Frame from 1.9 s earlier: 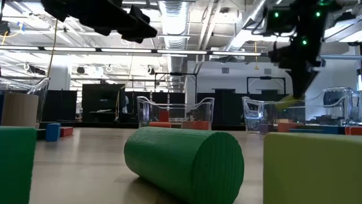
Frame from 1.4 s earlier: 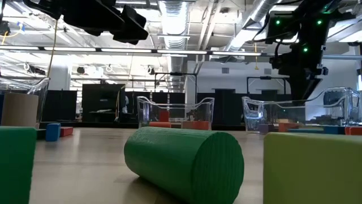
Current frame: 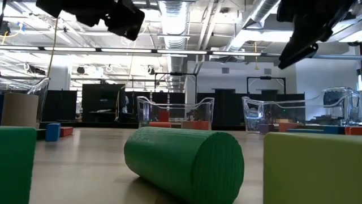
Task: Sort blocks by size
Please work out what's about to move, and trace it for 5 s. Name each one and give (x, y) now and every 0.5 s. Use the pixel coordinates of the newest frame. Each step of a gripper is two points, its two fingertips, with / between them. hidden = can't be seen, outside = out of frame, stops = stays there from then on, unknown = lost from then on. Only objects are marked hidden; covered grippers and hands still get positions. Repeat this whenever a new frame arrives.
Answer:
natural wood cylinder: hidden hidden hidden hidden hidden hidden (316, 125) (307, 125) (289, 125) (281, 125) (281, 125)
red arch block: (359, 135) (359, 135) (359, 135) (359, 135) (359, 135) (335, 134) (307, 134) hidden (308, 134) stops
robot's left gripper: (137, 20)/(114, 7) outside outside (176, 11)/outside (172, 25)/(154, 14) (176, 16)/(159, 5) (194, 41)/(178, 34) (250, 65)/(240, 62) (275, 80)/(271, 78) (270, 92)/(267, 92) (276, 100)/(275, 101)
robot's right gripper: (281, 60)/(280, 68) (316, 50)/(305, 62) outside/(361, 61) outside outside outside (339, 131)/(325, 133) (342, 127)/(325, 131) (330, 121)/(312, 127) (302, 111)/(290, 118) (300, 103)/(286, 111)

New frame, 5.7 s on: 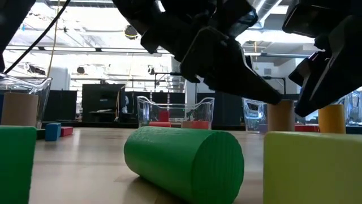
natural wood cylinder: (281, 125) (279, 125) (276, 125) (266, 125) (260, 125) (253, 119) (239, 105) (225, 90) (180, 48) hidden hidden
robot's left gripper: (278, 98)/(277, 101) (276, 100)/(275, 103) (274, 103)/(273, 106) (267, 112)/(265, 115) (267, 112)/(265, 115) (266, 113)/(264, 116) (262, 113)/(260, 115) (245, 98)/(241, 99) (192, 42)/(186, 40) outside outside
robot's right gripper: (314, 105)/(297, 113) (312, 116)/(299, 122) (300, 120)/(291, 124) (289, 115)/(281, 120) (277, 108)/(271, 114) (281, 110)/(274, 115) (298, 116)/(287, 120) (313, 119)/(299, 123) (302, 114)/(290, 117) (274, 97)/(265, 100) (250, 89)/(244, 92)

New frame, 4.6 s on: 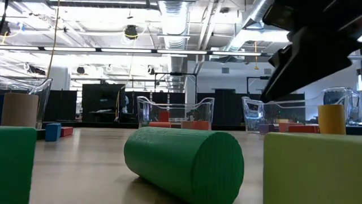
robot's left gripper: outside outside (2, 41)/outside outside outside outside outside (5, 47)/outside (47, 12)/outside outside outside
robot's right gripper: (269, 97)/(261, 99) (249, 88)/(244, 92) (247, 86)/(241, 89) (246, 86)/(240, 89) (244, 87)/(239, 90) (244, 87)/(239, 90) (245, 86)/(239, 89) (246, 76)/(240, 81) (246, 70)/(240, 76) (248, 31)/(242, 43) (255, 21)/(246, 35)

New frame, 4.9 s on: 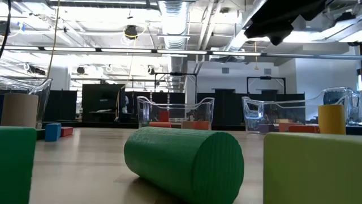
yellow cylinder: (332, 126) (332, 126) (332, 126) (332, 126) (332, 126) (332, 126) (332, 126) (332, 126) (332, 126) (335, 126) (341, 126)
red arch block: (304, 134) (304, 134) (304, 134) (304, 134) (304, 134) (304, 134) (304, 134) (304, 134) (304, 134) (299, 134) (290, 134)
robot's left gripper: outside (112, 6)/outside (124, 14)/(101, 3) (126, 2)/outside (127, 28)/(102, 16) (127, 27)/(100, 17) (127, 27)/(100, 17) (125, 30)/(99, 20) stops
robot's right gripper: (253, 22)/(245, 35) (265, 29)/(254, 43) (271, 39)/(260, 51) (276, 68)/(264, 79) (305, 94)/(290, 100) (310, 102)/(298, 106) (310, 102)/(299, 107) (301, 118)/(294, 120) (301, 122)/(294, 123) (307, 129)/(301, 128) (304, 136)/(299, 135)

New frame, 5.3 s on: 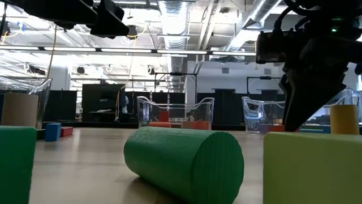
red arch block: (284, 134) (278, 135) (258, 117) (221, 50) hidden hidden hidden hidden hidden hidden (153, 0)
robot's left gripper: (125, 30)/(98, 20) (125, 30)/(98, 20) (128, 31)/(102, 22) (149, 20)/(131, 17) outside outside outside outside outside outside outside
robot's right gripper: (290, 131)/(285, 130) (283, 145)/(280, 141) (269, 124)/(266, 122) (218, 48)/(215, 51) outside outside outside outside outside outside (191, 16)/(185, 14)

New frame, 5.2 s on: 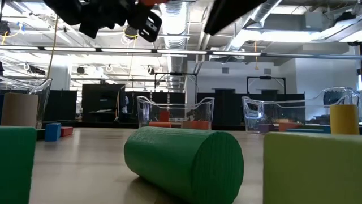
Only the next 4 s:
red arch block: (153, 0) (165, 54) (171, 87) (166, 97) (162, 100) (159, 110) (156, 125) stops
robot's left gripper: outside (164, 54)/(163, 50) (168, 81)/(170, 79) (166, 92)/(167, 91) (161, 93)/(163, 92) (159, 95)/(161, 94) (159, 95)/(161, 93) (162, 62)/(162, 57) outside
robot's right gripper: (210, 34)/(204, 31) (236, 70)/(228, 63) (237, 90)/(231, 82) (243, 91)/(236, 83) (235, 78)/(230, 71) (235, 74)/(230, 68) stops

